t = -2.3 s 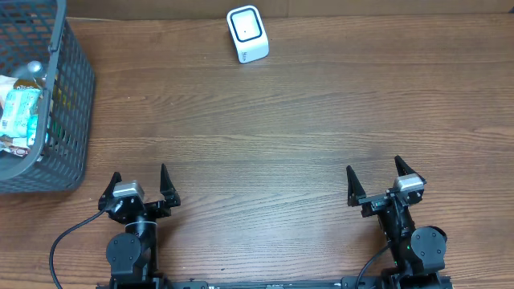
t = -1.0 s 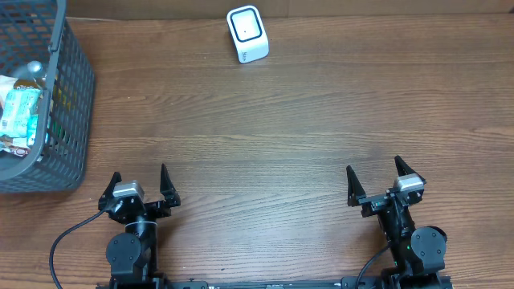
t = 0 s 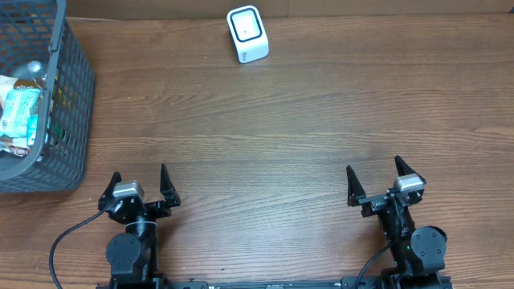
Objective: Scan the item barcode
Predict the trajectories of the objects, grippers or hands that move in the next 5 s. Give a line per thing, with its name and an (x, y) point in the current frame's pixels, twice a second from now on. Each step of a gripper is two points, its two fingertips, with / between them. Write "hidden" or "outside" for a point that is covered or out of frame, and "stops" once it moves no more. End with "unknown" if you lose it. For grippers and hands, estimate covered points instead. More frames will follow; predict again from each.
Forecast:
robot's left gripper: (120, 174)/(162, 166) (120, 174)/(162, 166) (117, 170)/(161, 163) (97, 150)/(151, 147) (136, 100)/(181, 101) (141, 98)/(183, 97) (137, 102)/(180, 99) (130, 105)/(174, 100) (129, 106)/(173, 101) (125, 109)/(169, 101) (129, 111)/(172, 103)

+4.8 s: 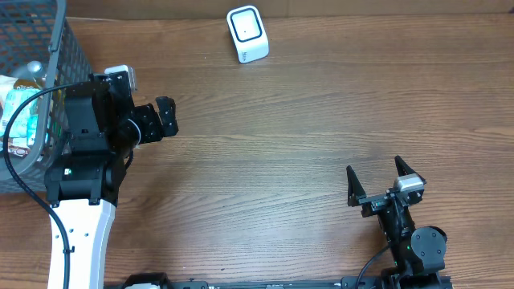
robot's left gripper: (129, 111)/(172, 103) (129, 110)/(170, 103) (119, 88)/(162, 81) (84, 51)/(134, 40) (89, 61)/(139, 52) (19, 31)/(75, 17) outside (27, 137)/(61, 117) (41, 145)/(70, 127) (41, 146)/(65, 132) (26, 135)/(48, 120)

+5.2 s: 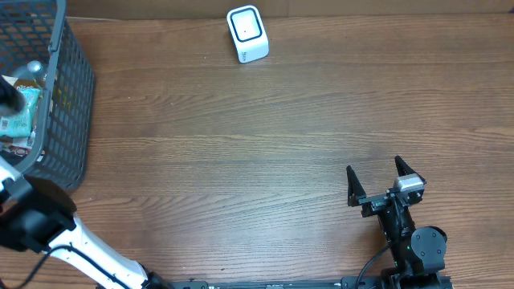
green-lidded jar: hidden hidden (68, 38) hidden (206, 100) (211, 111) (210, 121) (210, 124) (215, 128) (234, 136) (264, 147)
robot's left gripper: outside/(13, 92) outside (45, 48)/(78, 35) (101, 57)/(135, 50) (166, 84)/(198, 81) (204, 108)/(231, 106) (193, 120)/(218, 117) (192, 124)/(217, 121) (195, 127)/(219, 123) (218, 130)/(242, 126) (252, 137)/(277, 137)

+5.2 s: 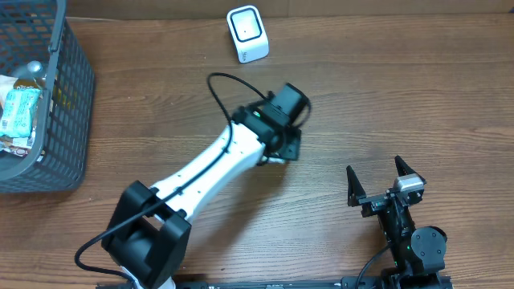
green-lidded jar: (275, 151) hidden (299, 140) (300, 143) (301, 144) (303, 145) (303, 147) (303, 148) (303, 148) (311, 152) (314, 154)
small teal tissue pack: hidden (292, 127) (280, 172) (277, 183) stops
robot's left gripper: (268, 144)/(292, 147) (281, 127)/(307, 132) (287, 131)/(312, 137) (288, 137)/(311, 144) (296, 140)/(319, 147) (294, 142)/(318, 143) (293, 144)/(319, 142) (287, 136)/(323, 142) (293, 133)/(317, 140) (301, 139)/(325, 145) (297, 140)/(335, 147)

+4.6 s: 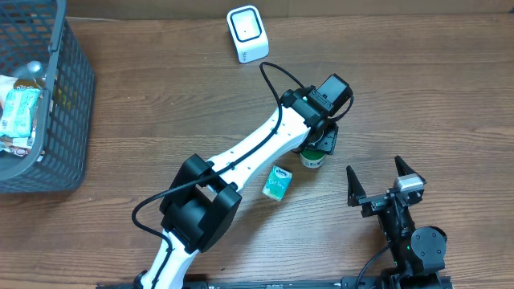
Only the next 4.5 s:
green-lidded jar: (313, 153) (314, 154) (313, 154) (313, 153) (313, 147) (314, 141) stops
small teal tissue pack: (277, 183) (277, 183) (277, 184) (277, 184) (277, 184) (277, 184) (277, 184) (277, 185) (278, 185) (245, 155)
robot's left gripper: (302, 140)/(326, 145) (297, 139)/(334, 147) (295, 146)/(332, 158) (300, 144)/(328, 154) (302, 137)/(326, 146) (293, 135)/(327, 151) (255, 133)/(282, 143) (261, 171)/(274, 175) (269, 184)/(273, 185) (239, 152)/(239, 152)

